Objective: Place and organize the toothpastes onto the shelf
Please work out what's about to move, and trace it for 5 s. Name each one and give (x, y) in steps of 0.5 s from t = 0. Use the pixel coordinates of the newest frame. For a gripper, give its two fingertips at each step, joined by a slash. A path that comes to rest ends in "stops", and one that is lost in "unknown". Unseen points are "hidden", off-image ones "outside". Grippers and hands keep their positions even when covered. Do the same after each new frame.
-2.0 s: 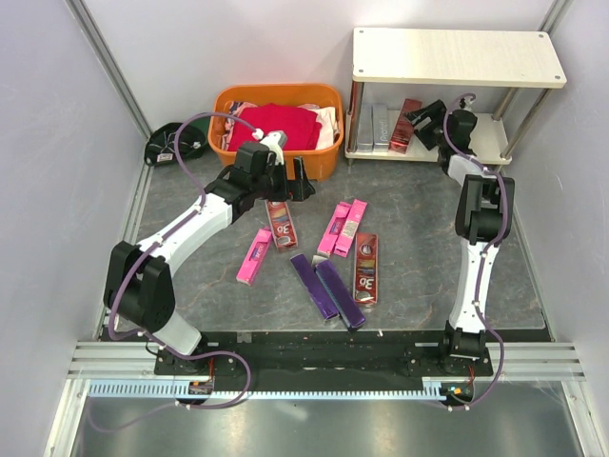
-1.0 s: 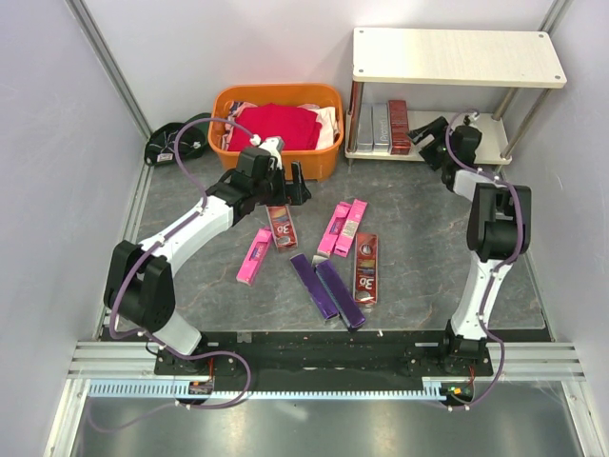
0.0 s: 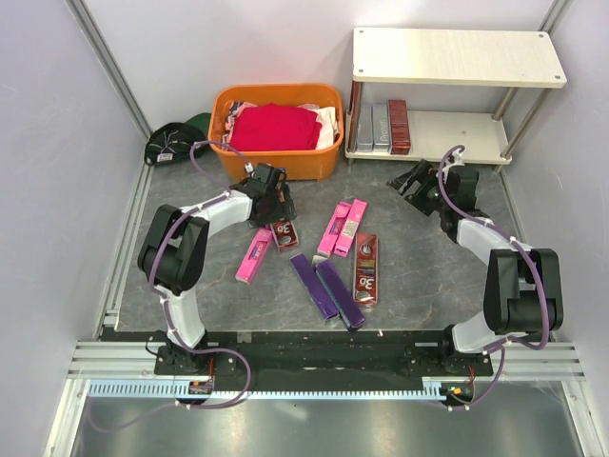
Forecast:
red 3D toothpaste box: (281, 220) (284, 213) (294, 201) (308, 193) (315, 190) (321, 186) (333, 182) (389, 165) (413, 158) (419, 133) (430, 122)
robot's left gripper: (266, 224)/(292, 217) (274, 222)/(293, 216) (289, 203)/(305, 194) (307, 193)/(315, 178) (312, 195)/(317, 179) (311, 195)/(316, 178) (308, 200)/(320, 179) (301, 200)/(315, 182) (299, 200)/(314, 181) stops
robot's right gripper: (389, 183)/(406, 197) (367, 196)/(387, 207) (333, 202)/(353, 208) (310, 212)/(333, 212) (314, 212)/(335, 212) (319, 209)/(329, 209) (334, 200)/(343, 203) (400, 183)/(406, 190) (417, 174)/(422, 181) (421, 147)/(425, 155) (429, 134)/(431, 142)

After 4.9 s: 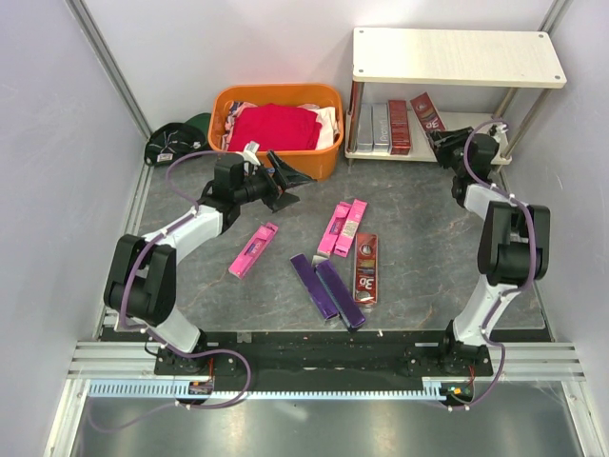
red 3D toothpaste box: (431, 121) (427, 128) (424, 128) (424, 133) (423, 133) (422, 129) stops
robot's left gripper: (299, 197)/(310, 179) (299, 196)/(311, 179) (299, 200)/(310, 182) (299, 201)/(310, 183) (300, 204)/(311, 186) (300, 206)/(312, 189) (301, 208)/(312, 190) (315, 206)/(335, 194) (348, 245)/(374, 244) (357, 266)/(385, 272) (362, 267)/(382, 273)
robot's right gripper: (430, 133)/(432, 141) (426, 136)/(427, 145) (419, 134)/(421, 151) (415, 138)/(420, 162) (412, 148)/(418, 171) (420, 140)/(425, 158) (416, 146)/(423, 164) (416, 167)/(427, 186) (415, 175)/(430, 194) (415, 181)/(430, 200) (413, 187)/(428, 206)

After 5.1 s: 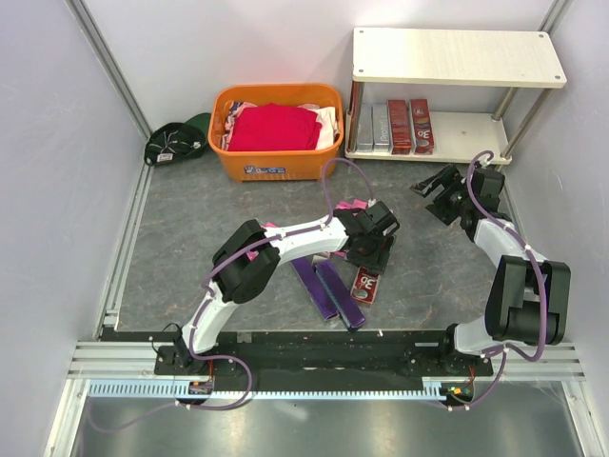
red 3D toothpaste box: (370, 269) (359, 242) (321, 209) (320, 204) (320, 202) (318, 204) (324, 200) (344, 191) (398, 180) (425, 169) (444, 153)
robot's left gripper: (362, 267)/(382, 273) (355, 244)/(373, 245) (317, 212)/(324, 202) (322, 206)/(323, 195) (321, 205)/(321, 194) (320, 206)/(320, 191) (315, 210)/(320, 189) (294, 187)/(311, 174) (285, 189)/(307, 178) (287, 191)/(310, 181) (286, 192)/(310, 183)
robot's right gripper: (413, 187)/(428, 206) (412, 185)/(429, 203) (354, 194)/(381, 200) (315, 209)/(346, 204) (307, 218)/(335, 213) (314, 219)/(330, 217) (315, 219)/(329, 217) (344, 203)/(355, 206) (409, 190)/(414, 199) (440, 182)/(441, 192) (452, 163)/(452, 173)

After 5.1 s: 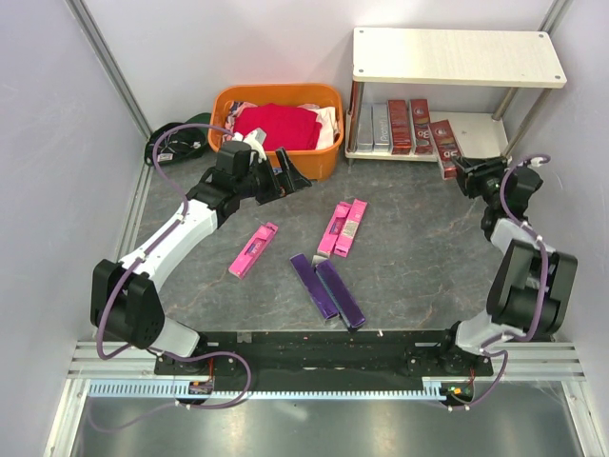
red 3D toothpaste box: (447, 149) (447, 132) (441, 128) (441, 131) (442, 135) (442, 133) (443, 128) stops
robot's left gripper: (286, 193)/(309, 183) (284, 193)/(308, 184) (285, 194)/(308, 185) (284, 194)/(308, 185) (285, 195)/(309, 185) (286, 197)/(310, 187) (286, 197)/(310, 188) (286, 199)/(309, 189) (285, 203)/(309, 194) (283, 206)/(307, 198) (288, 216)/(314, 212)
robot's right gripper: (453, 157)/(453, 167) (453, 139)/(453, 149) (446, 134)/(447, 144) (442, 129)/(441, 150) (440, 135)/(444, 159) (443, 142)/(448, 163) (444, 139)/(448, 156) (449, 132)/(457, 157) (447, 144)/(461, 168) (400, 167)/(423, 183) (365, 208)/(392, 217)

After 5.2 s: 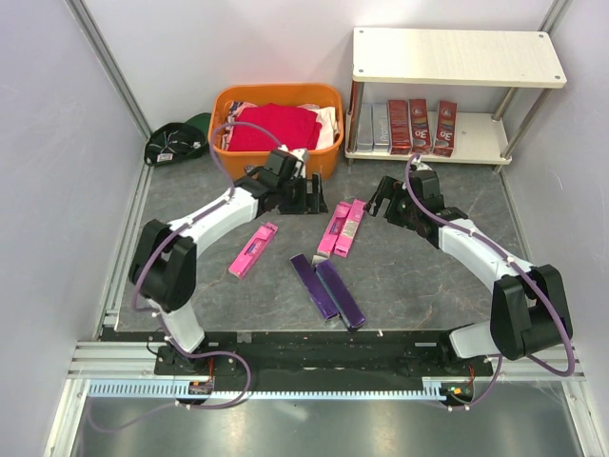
pink toothpaste box: (334, 228) (334, 228) (335, 227) (332, 225) (314, 206) (310, 191) (311, 189) (312, 188) (318, 173) (328, 146) (339, 110)
robot's left gripper: (303, 212)/(327, 211) (323, 228)/(340, 230) (329, 228)/(339, 229) (328, 228)/(335, 228) (309, 201)/(312, 198) (311, 194)/(312, 190) (312, 193)/(312, 188) (312, 193)/(312, 187) (306, 201)/(310, 183) (289, 187)/(304, 174) (279, 192)/(298, 181)
robot's right gripper: (366, 207)/(392, 217) (368, 207)/(394, 217) (368, 209)/(394, 219) (367, 209)/(393, 219) (347, 213)/(375, 218) (309, 225)/(337, 223) (305, 213)/(329, 213) (308, 207)/(320, 207) (318, 201)/(328, 202) (335, 177)/(344, 180) (338, 129)/(347, 132)

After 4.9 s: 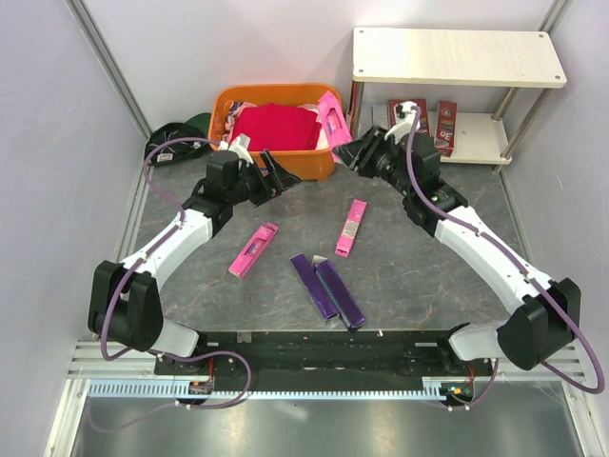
pink toothpaste box: (335, 126) (354, 68) (377, 33) (383, 42) stops
pink toothpaste box: (253, 250) (253, 250) (253, 250) (253, 250) (253, 250) (253, 250) (253, 250) (253, 250) (259, 248) (272, 234) (288, 211)
robot's left gripper: (280, 191)/(299, 180) (278, 194)/(297, 183) (277, 196)/(297, 186) (278, 193)/(298, 183) (279, 195)/(299, 185) (266, 204)/(289, 196) (243, 222)/(271, 217) (242, 239)/(269, 235) (254, 241)/(267, 239) (271, 236)/(281, 234) (289, 202)/(297, 198)
robot's right gripper: (336, 148)/(345, 150) (348, 94)/(357, 98) (372, 47)/(380, 53) (377, 46)/(394, 61) (387, 47)/(410, 65) (392, 66)/(417, 82) (366, 130)/(391, 140) (340, 184)/(365, 191) (340, 185)/(364, 192) (339, 187)/(365, 194) (331, 195)/(357, 199)

